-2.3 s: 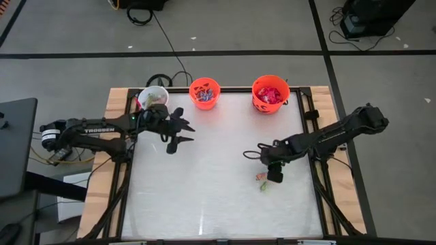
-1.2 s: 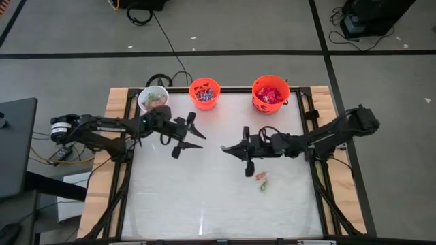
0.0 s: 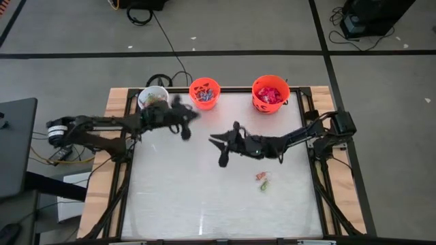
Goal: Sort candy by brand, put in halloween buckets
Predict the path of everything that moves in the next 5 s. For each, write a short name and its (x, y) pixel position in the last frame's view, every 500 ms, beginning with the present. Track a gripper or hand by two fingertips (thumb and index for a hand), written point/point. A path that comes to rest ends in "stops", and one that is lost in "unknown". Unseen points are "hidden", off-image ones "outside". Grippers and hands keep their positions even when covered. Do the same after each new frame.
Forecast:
pale green wrapped candy: (199, 116) hidden hidden (154, 100) stops
red wrapped candy: (261, 176) (261, 176) (261, 176) hidden hidden hidden (222, 145) (216, 130) (216, 132) (217, 134) (216, 135)
robot's left gripper: (202, 116)/(203, 117) (168, 90)/(169, 91) (153, 92)/(158, 94) (192, 119)/(193, 127) (197, 131)/(197, 139) (197, 127)/(197, 135) (198, 125)/(199, 132) (202, 119)/(204, 126) (213, 127)/(213, 135) (214, 133)/(214, 136) (214, 129)/(214, 129)
robot's right gripper: (209, 138)/(210, 134) (211, 140)/(213, 135) (218, 138)/(221, 134) (254, 169)/(256, 164) (263, 177)/(264, 173) (254, 171)/(254, 171) (222, 144)/(223, 144) (219, 129)/(219, 129) stops

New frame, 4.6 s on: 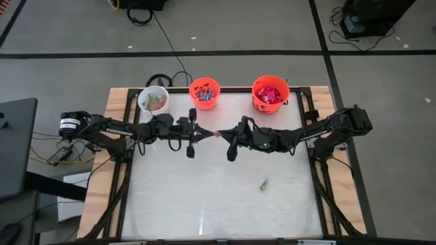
red wrapped candy: (217, 134) (215, 135) (216, 139) (216, 142) (216, 146) (212, 131) (211, 131) (211, 133) (196, 110) (177, 104) (161, 100)
robot's left gripper: (214, 133)/(214, 134) (212, 126)/(212, 126) (203, 120)/(203, 121) (200, 115)/(202, 119) (201, 117)/(202, 121) (206, 125)/(206, 130) (208, 126)/(209, 134) (211, 130)/(211, 131) (197, 107)/(197, 107) (165, 91)/(165, 91) (151, 94)/(152, 94)
robot's right gripper: (218, 131)/(218, 131) (218, 136)/(219, 133) (220, 141)/(223, 134) (221, 162)/(224, 155) (216, 145)/(216, 145) (213, 129)/(213, 129) (212, 129)/(212, 129) (211, 130)/(212, 130) (216, 133)/(219, 129) (211, 138)/(214, 133) (210, 138)/(213, 133)

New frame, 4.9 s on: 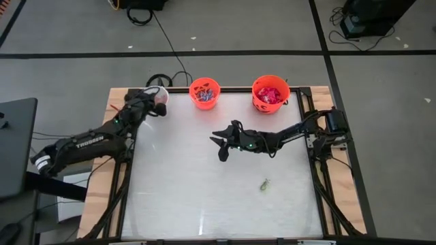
green wrapped candy: (264, 185) (264, 185) (264, 185) hidden hidden hidden (213, 140) (213, 135) hidden hidden hidden
robot's left gripper: (155, 93)/(155, 93) (156, 96)/(161, 98) (175, 104)/(178, 108) (184, 123)/(184, 129) (185, 119)/(186, 125) (192, 119)/(193, 125) (204, 128)/(203, 135) (211, 132)/(211, 139) (212, 133)/(212, 134) (189, 102)/(189, 102) (162, 97)/(163, 98)
robot's right gripper: (210, 137)/(212, 133) (216, 135)/(220, 130) (251, 162)/(253, 156) (268, 187)/(268, 180) (252, 175)/(252, 175) (217, 149)/(217, 149) (213, 135)/(213, 135) (213, 133)/(213, 133) (213, 133)/(213, 133) (214, 133)/(216, 129) (214, 134)/(217, 128)

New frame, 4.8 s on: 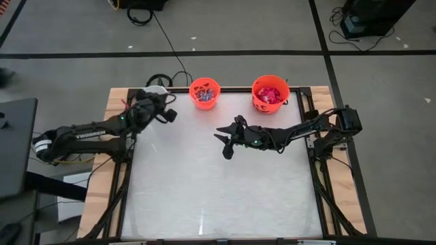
human hand: outside outside outside (48, 4)/(46, 7) (93, 8)/(91, 13) (128, 8)/(126, 14) (124, 7)/(124, 13) (115, 8)/(114, 13) outside (34, 19)/(32, 26) outside
robot's left gripper: (168, 94)/(168, 95) (156, 97)/(157, 98) (157, 97)/(160, 100) (158, 101)/(162, 105) (161, 115)/(163, 120) (169, 124)/(170, 130) (166, 126)/(167, 132) (167, 128)/(167, 134) stops
robot's right gripper: (214, 135)/(217, 129) (214, 134)/(217, 129) (215, 133)/(218, 128) (230, 127)/(233, 122) (244, 130)/(245, 129) (259, 142)/(259, 142) (260, 133)/(260, 133) (262, 134)/(262, 134) (263, 140)/(263, 140) stops

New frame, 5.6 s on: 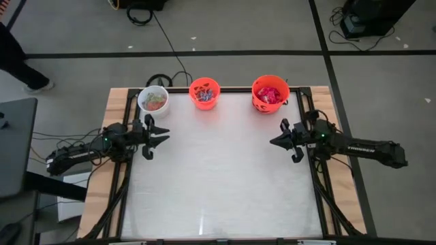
robot's left gripper: (170, 131)/(170, 137) (169, 128)/(170, 133) (168, 123)/(169, 127) (170, 132)/(170, 133) (169, 131)/(169, 132) (171, 136)/(171, 137) stops

